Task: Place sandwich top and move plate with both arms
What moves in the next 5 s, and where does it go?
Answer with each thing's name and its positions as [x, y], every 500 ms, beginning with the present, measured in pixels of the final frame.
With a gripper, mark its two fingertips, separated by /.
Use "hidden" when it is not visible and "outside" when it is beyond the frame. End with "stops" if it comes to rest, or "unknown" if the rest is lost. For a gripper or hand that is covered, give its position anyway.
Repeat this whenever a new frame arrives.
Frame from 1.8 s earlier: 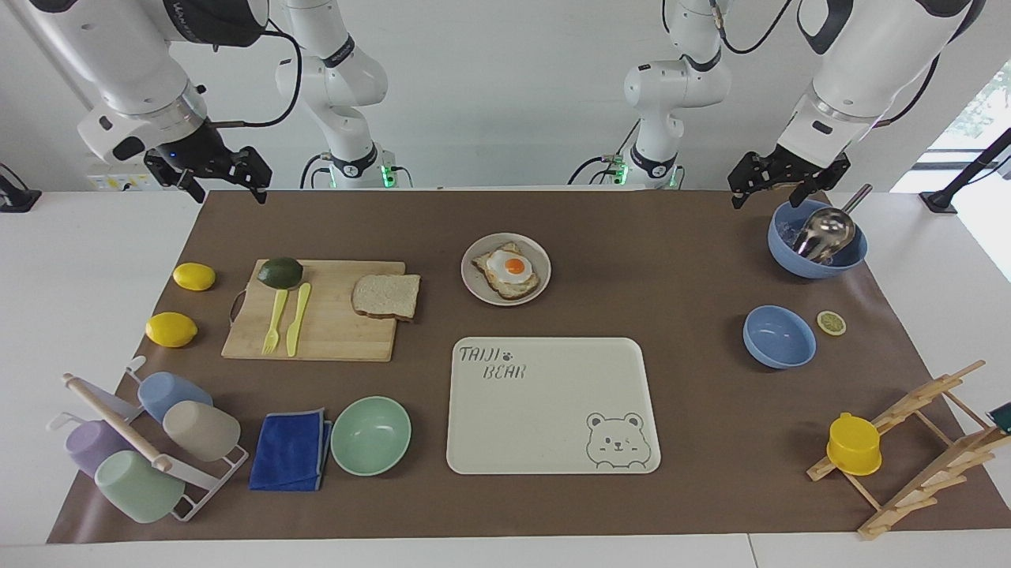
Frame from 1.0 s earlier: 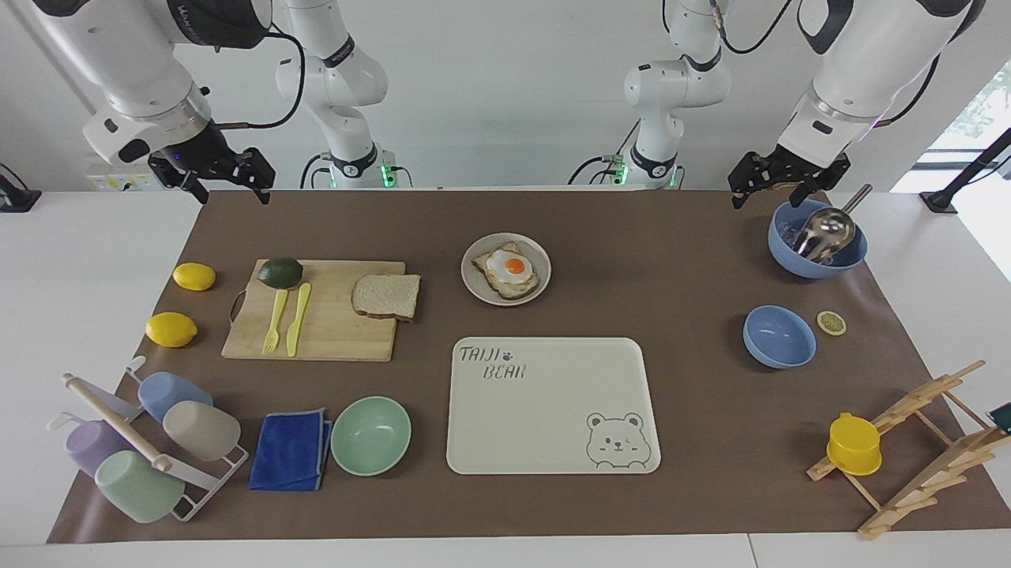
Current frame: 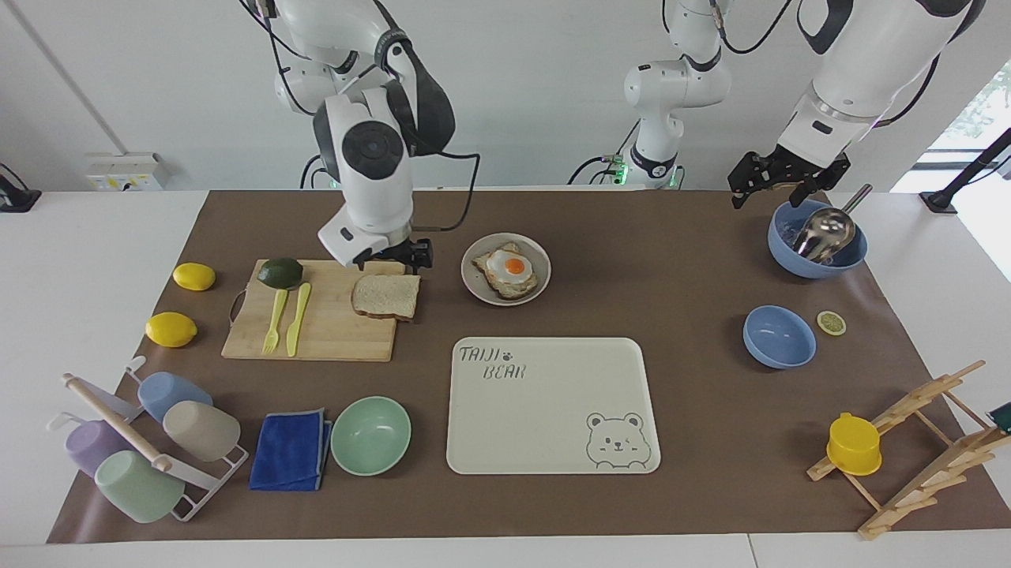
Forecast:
plain bread slice: [385, 295] [385, 295] [385, 295] [385, 295] [385, 294] [409, 290] [469, 275] [488, 267] [494, 262] [508, 266] [509, 270]
robot's right gripper: [364, 267]/[413, 272] [381, 286]/[423, 296] [385, 298]/[425, 307] [383, 292]/[422, 301] [387, 291]/[415, 297] [420, 280]/[426, 281] [483, 255]/[487, 255] [502, 252]/[507, 253] [509, 247]/[513, 248] [524, 253]/[529, 253] [516, 260]/[545, 262]

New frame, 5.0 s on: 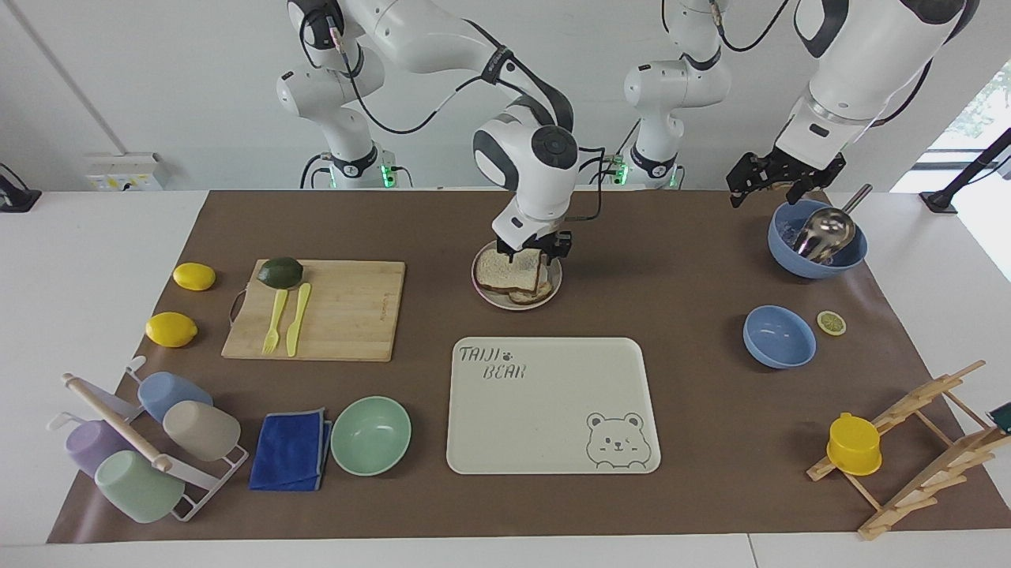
robot's left gripper: [740, 202]/[792, 198] [681, 221]/[729, 218] [594, 256]/[636, 259] [558, 272]/[593, 275] [551, 268]/[582, 270] [545, 268]/[571, 267] [547, 271]/[566, 269] [554, 274]/[573, 273] [557, 273]/[565, 273] [559, 272]/[560, 272] [567, 273]/[569, 273]
robot's right gripper: [513, 261]/[545, 263] [420, 252]/[469, 257] [301, 203]/[356, 211] [252, 210]/[308, 216] [214, 212]/[271, 219] [206, 214]/[263, 218] [200, 213]/[258, 218] stops

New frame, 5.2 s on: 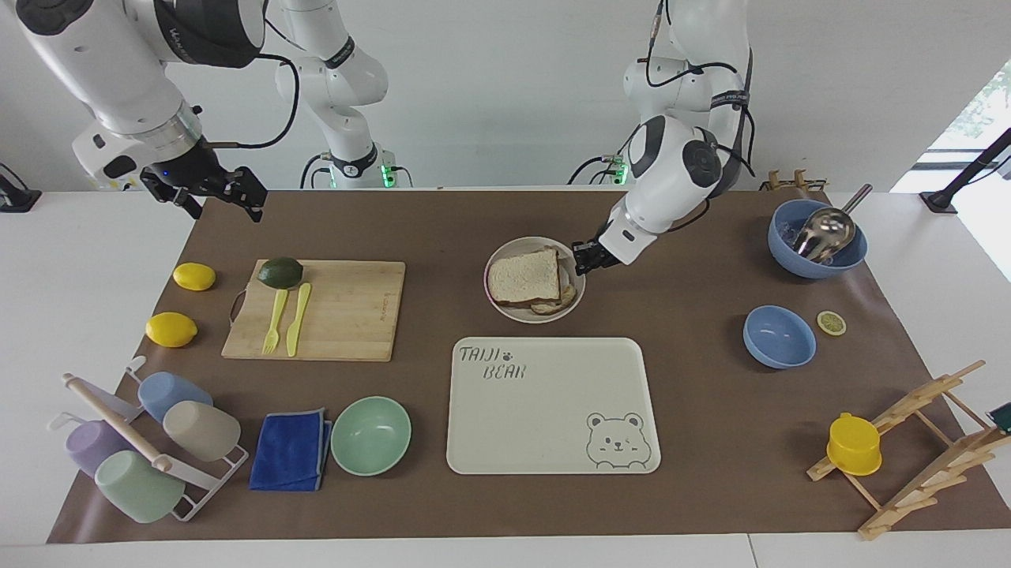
plain bread slice: [525, 278] [545, 318] [546, 380] [549, 394] stops
round pale plate: [534, 279] [554, 319] [554, 381] [557, 394] stops
toast with fried egg: [536, 282] [556, 322] [556, 382] [560, 396] stops
robot's left gripper: [579, 272]/[581, 272] [603, 307]/[604, 307] [600, 368]/[602, 368] [606, 379]/[607, 379] [604, 379]/[608, 379] [631, 375]/[667, 368] [713, 299]/[758, 291] [753, 226]/[801, 216] [740, 212]/[789, 206] stops

